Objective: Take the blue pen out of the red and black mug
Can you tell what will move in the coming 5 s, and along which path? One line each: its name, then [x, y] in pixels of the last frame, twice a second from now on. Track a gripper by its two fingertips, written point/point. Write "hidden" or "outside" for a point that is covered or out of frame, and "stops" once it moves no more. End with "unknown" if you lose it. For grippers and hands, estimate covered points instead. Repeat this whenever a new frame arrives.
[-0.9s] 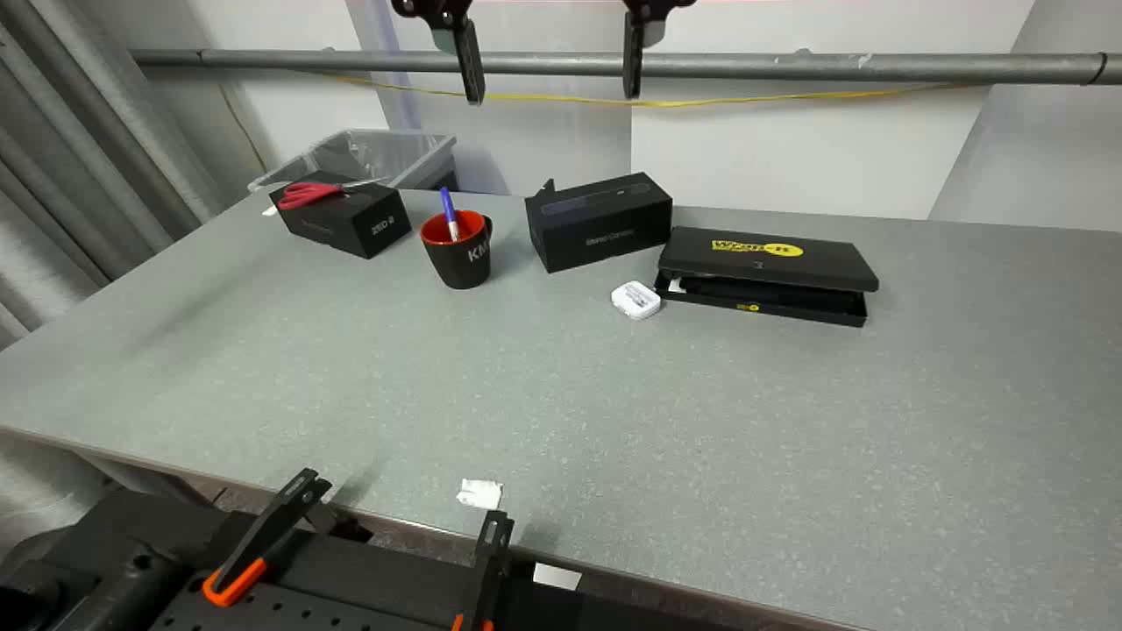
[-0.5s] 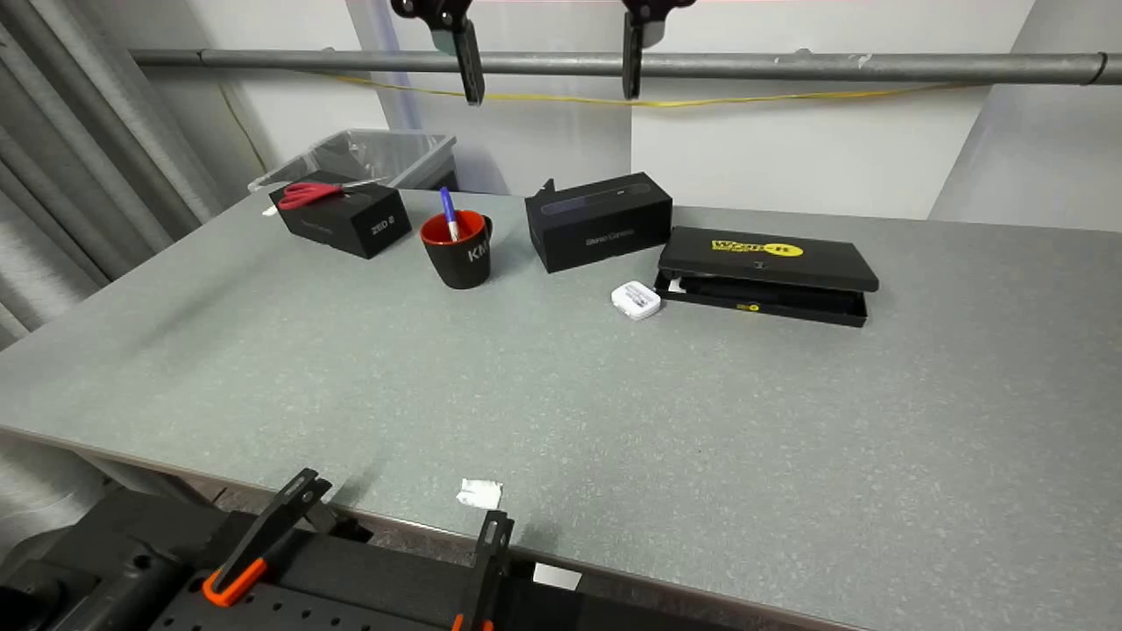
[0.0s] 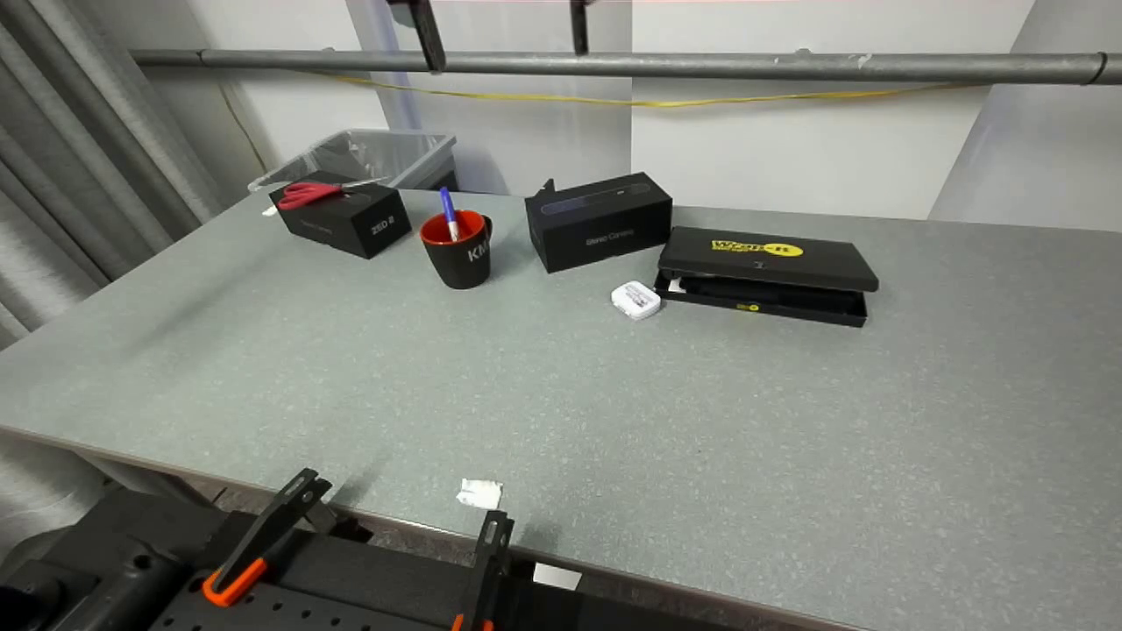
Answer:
blue and white pen: [452, 230] [452, 230] [452, 230] [452, 230] [452, 230] [452, 230] [452, 230] [452, 230] [452, 230] [450, 230] [445, 208]
black robot gripper: [438, 70]/[582, 53] [359, 39]/[475, 21] [353, 49]/[464, 32] [358, 73]/[462, 56] [374, 118]/[467, 101] [390, 163]/[471, 147] [404, 193]/[476, 179] [415, 204]/[477, 193] [427, 207]/[468, 200] [441, 206]/[452, 204] [434, 185]/[448, 182]

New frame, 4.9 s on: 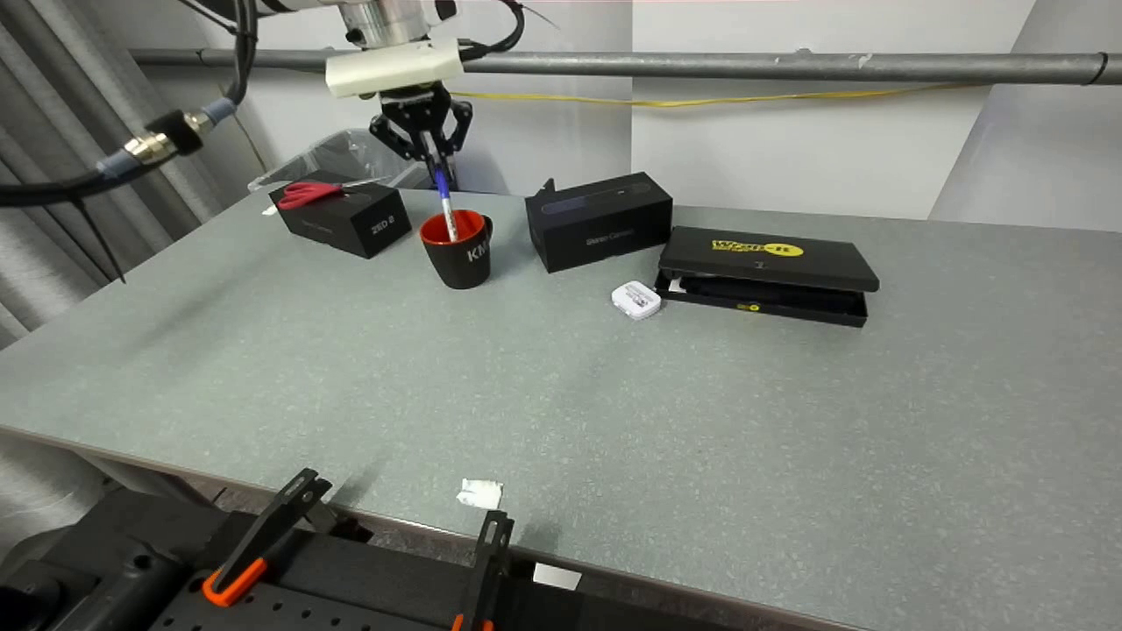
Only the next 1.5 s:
blue and white pen: [447, 210] [431, 192] [465, 299] [492, 343]
black robot gripper: [437, 189]/[451, 186] [415, 160]/[431, 156] [448, 266]/[464, 261] [476, 312]/[491, 307]

